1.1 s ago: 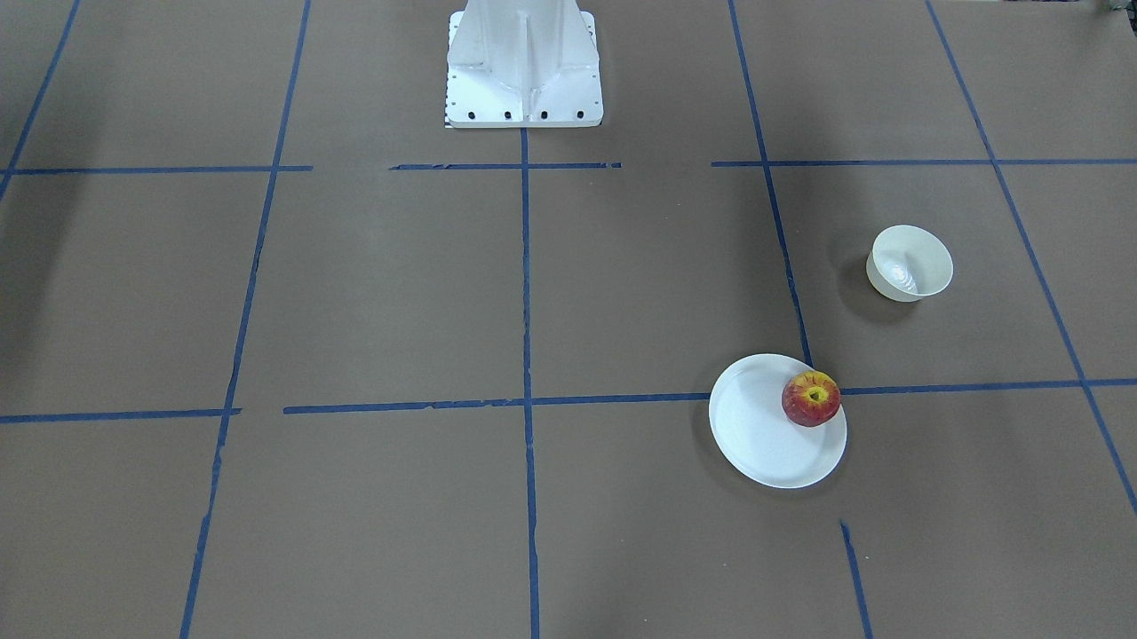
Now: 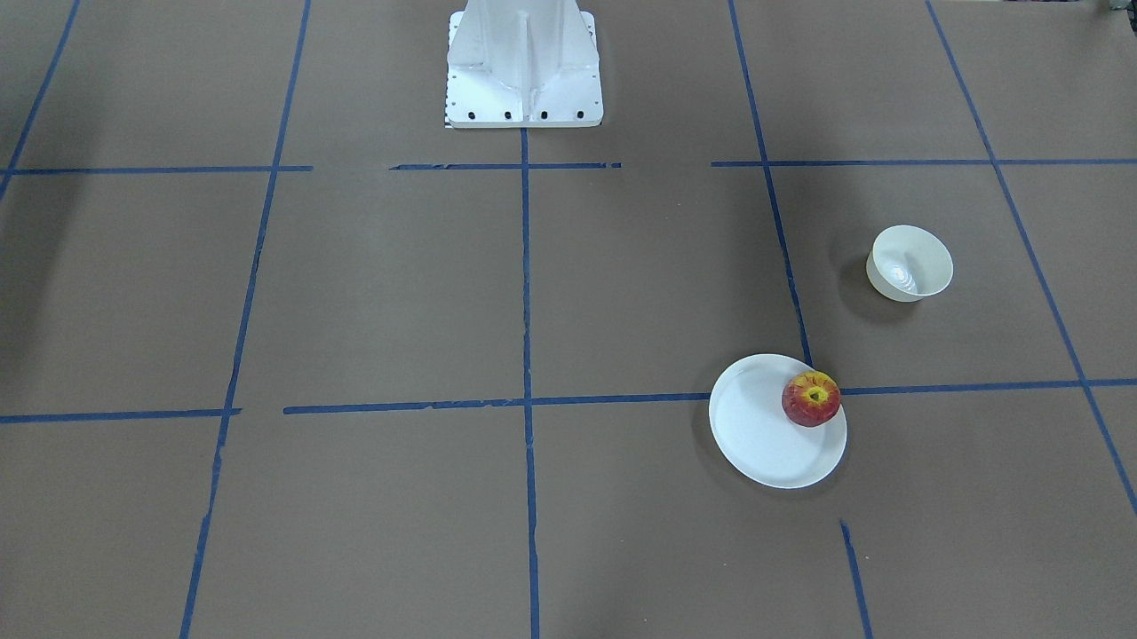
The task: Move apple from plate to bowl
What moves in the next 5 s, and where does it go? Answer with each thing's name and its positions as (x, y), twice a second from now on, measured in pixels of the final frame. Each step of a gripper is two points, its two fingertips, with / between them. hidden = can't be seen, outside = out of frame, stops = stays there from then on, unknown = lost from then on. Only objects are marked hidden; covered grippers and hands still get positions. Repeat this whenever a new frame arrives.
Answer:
red apple: (810, 398) (810, 398) (810, 398) (810, 398) (810, 398) (810, 398) (810, 398) (810, 398) (810, 398) (810, 398) (850, 379)
robot's left gripper: outside (1106, 317)/(1034, 315) (939, 381)/(870, 384) (860, 389)/(794, 393) (844, 389)/(781, 392) (838, 389)/(776, 392) (846, 398)/(783, 403) (850, 407)/(786, 412) (845, 407)/(783, 411) (833, 408)/(784, 412) (858, 402)/(809, 405)

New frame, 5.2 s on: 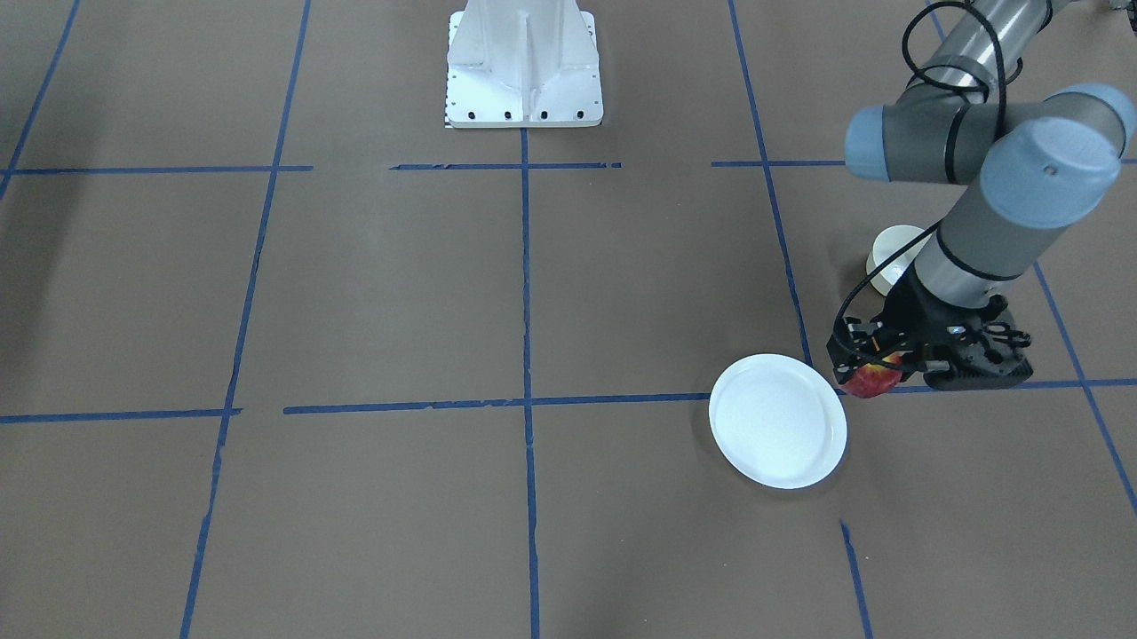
red apple: (870, 369) (912, 327) (954, 284) (972, 256) (937, 257) (917, 263) stops
robot's left gripper: (892, 379)/(839, 381) (1001, 282)/(946, 281) (1036, 251)/(988, 250) (987, 266)/(945, 267) (954, 267)/(913, 269) (939, 265)/(898, 268) (939, 254)/(886, 255) (1031, 244)/(971, 237) outside/(1126, 201) outside outside

